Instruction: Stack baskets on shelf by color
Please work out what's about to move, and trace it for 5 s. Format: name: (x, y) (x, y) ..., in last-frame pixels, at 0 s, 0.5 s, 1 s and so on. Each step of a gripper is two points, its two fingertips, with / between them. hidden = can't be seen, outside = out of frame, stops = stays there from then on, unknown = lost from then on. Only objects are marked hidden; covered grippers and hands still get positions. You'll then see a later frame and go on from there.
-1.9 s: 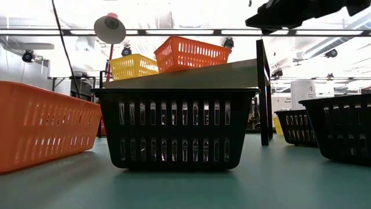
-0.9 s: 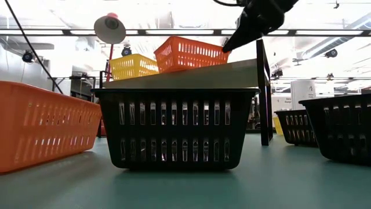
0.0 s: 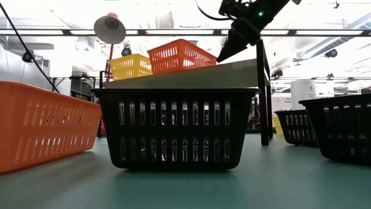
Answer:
robot's right gripper: (218, 59)/(218, 59) (212, 67)/(212, 67) (209, 67)/(209, 67) (205, 64)/(205, 64) (206, 61)/(206, 61) (207, 40)/(207, 40) (205, 3)/(205, 3) outside (205, 8)/(205, 8) (215, 12)/(214, 17) (192, 34)/(189, 50)

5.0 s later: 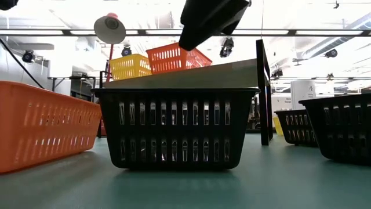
black plastic basket: (175, 128) (175, 128) (169, 121) (167, 95) (182, 53) (197, 11) (219, 12) (224, 21) (233, 36) (229, 44) (225, 51)
robot's right gripper: (192, 34)/(189, 50) (182, 63)/(181, 74) (187, 112)/(186, 114) (175, 65)/(175, 65) outside outside outside (222, 3)/(222, 4) (232, 24)/(232, 24) (229, 42)/(229, 42) (224, 46)/(224, 46)

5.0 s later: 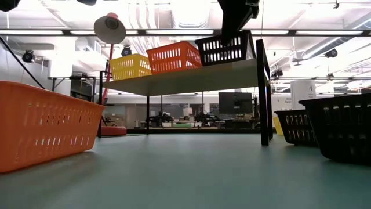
robot's left gripper: outside outside outside outside (150, 10)/(150, 10) (171, 43)/(171, 43) (172, 49)/(172, 49) (172, 44)/(172, 44) outside outside outside
robot's right gripper: (224, 46)/(224, 46) (222, 46)/(223, 47) (217, 28)/(220, 32) (212, 16)/(212, 17) outside outside outside outside outside outside outside

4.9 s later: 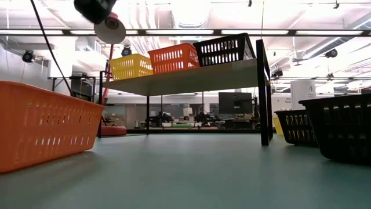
orange plastic basket: (39, 125) (39, 125) (39, 125) (39, 125) (39, 125) (39, 125) (40, 125) (35, 95) (137, 8) hidden (176, 6)
robot's left gripper: outside (49, 26)/(49, 26) outside outside outside outside outside outside outside outside outside

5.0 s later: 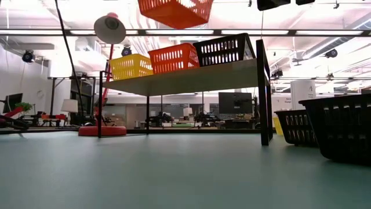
orange plastic basket: (176, 6) (180, 24) (183, 26) (178, 40) (177, 45) (176, 49) (176, 53) (175, 57) stops
robot's left gripper: outside (166, 12)/(166, 12) (172, 14)/(171, 14) (169, 29)/(169, 29) (168, 33)/(168, 33) (170, 33)/(166, 34) (168, 26)/(165, 26) outside outside outside outside

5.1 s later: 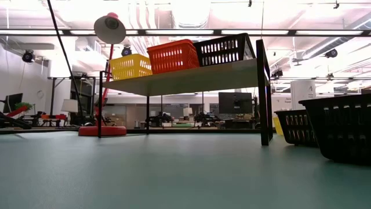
black plastic basket: (349, 128) (349, 128) (349, 128) (349, 128) (349, 128) (347, 117) (307, 29) (267, 7) (229, 6) (231, 16) (232, 20)
black plastic basket: (313, 128) (313, 128) (313, 128) (313, 128) (313, 128) (336, 128) (342, 128) stops
robot's right gripper: outside outside outside outside outside outside outside outside outside (235, 3)/(235, 3) (237, 11)/(237, 11)

